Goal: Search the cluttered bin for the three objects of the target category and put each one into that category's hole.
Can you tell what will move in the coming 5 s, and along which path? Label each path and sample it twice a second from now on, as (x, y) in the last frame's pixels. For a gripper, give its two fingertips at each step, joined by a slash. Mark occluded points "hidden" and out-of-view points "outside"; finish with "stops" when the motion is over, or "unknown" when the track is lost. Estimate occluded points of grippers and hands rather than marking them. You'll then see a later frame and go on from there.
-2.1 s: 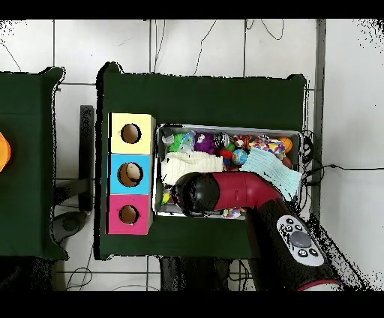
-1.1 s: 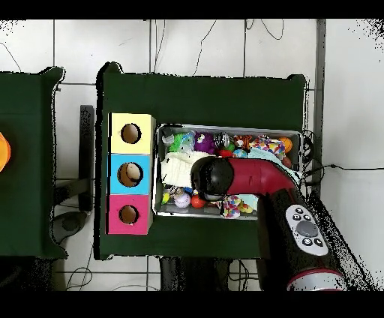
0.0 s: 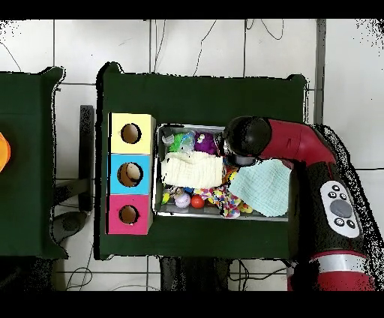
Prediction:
gripper: (229, 150)/(241, 150) (224, 138)/(237, 138) (206, 128)/(219, 127) (192, 120)/(205, 118) (196, 118)/(209, 117) (199, 120)/(212, 119) (200, 121)/(213, 120) (197, 121)/(210, 120) (188, 122)/(201, 121) (181, 124)/(193, 123) (181, 127)/(193, 125)

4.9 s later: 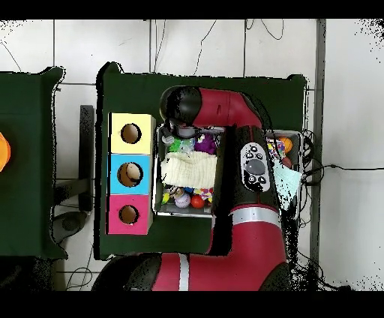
gripper: (181, 126)/(193, 125) (184, 128)/(195, 127) (185, 129)/(197, 128) (185, 131)/(197, 130) (185, 133)/(197, 132) (188, 135)/(199, 134) (191, 137)/(203, 137) (190, 137)/(201, 137) (186, 139)/(197, 139) (182, 142)/(193, 142) (181, 140)/(193, 140)

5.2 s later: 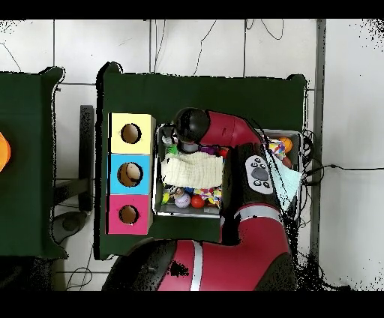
gripper: (182, 140)/(193, 140) (182, 139)/(193, 139) (182, 139)/(192, 139) (182, 139)/(190, 139) (182, 138)/(190, 138) (183, 137)/(191, 137) (186, 139)/(195, 139) (187, 143)/(196, 143) (183, 151)/(193, 151) (169, 162)/(179, 162) (155, 172)/(165, 172)

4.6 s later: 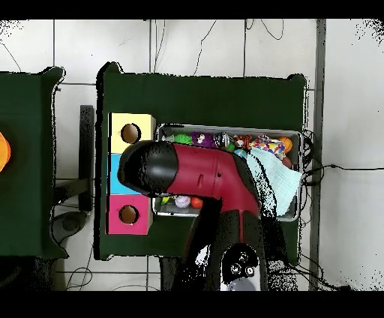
blue toy in clear plastic wrap: hidden hidden hidden hidden (138, 182) (136, 182) (134, 182) (134, 179) (132, 177) (135, 175) (135, 175)
gripper: (165, 164)/(176, 164) (153, 174)/(164, 174) (141, 180)/(150, 182) (134, 186)/(143, 187) (136, 182)/(145, 184) (133, 182)/(141, 184) (131, 182)/(139, 184) (131, 178)/(139, 180) (130, 174)/(138, 177) (132, 172)/(140, 175) (132, 172)/(140, 175)

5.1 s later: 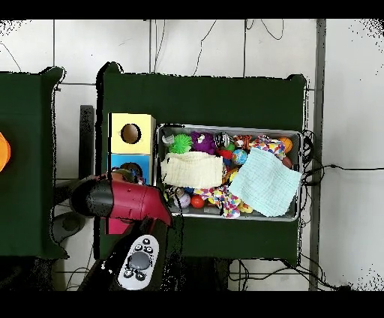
gripper: (132, 171)/(141, 175) (131, 170)/(142, 174) (131, 169)/(142, 173) (128, 173)/(140, 177) (130, 173)/(141, 177) (136, 171)/(139, 172) (140, 169)/(140, 169) (140, 169)/(140, 169) (140, 168)/(142, 169) (136, 167)/(147, 172) (135, 169)/(146, 174)

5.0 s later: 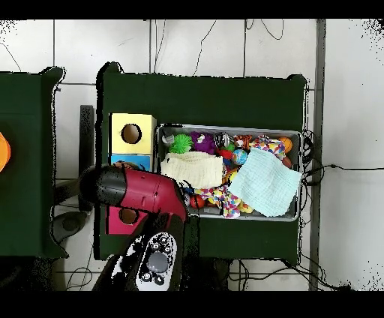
gripper: (135, 168)/(147, 173) (136, 170)/(148, 176) (156, 160)/(168, 167) (190, 150)/(202, 157) (206, 151)/(218, 158) (219, 151)/(231, 158) (240, 153)/(252, 161) (249, 158)/(260, 165) (240, 164)/(251, 169) (235, 171)/(246, 176) (240, 175)/(251, 180)

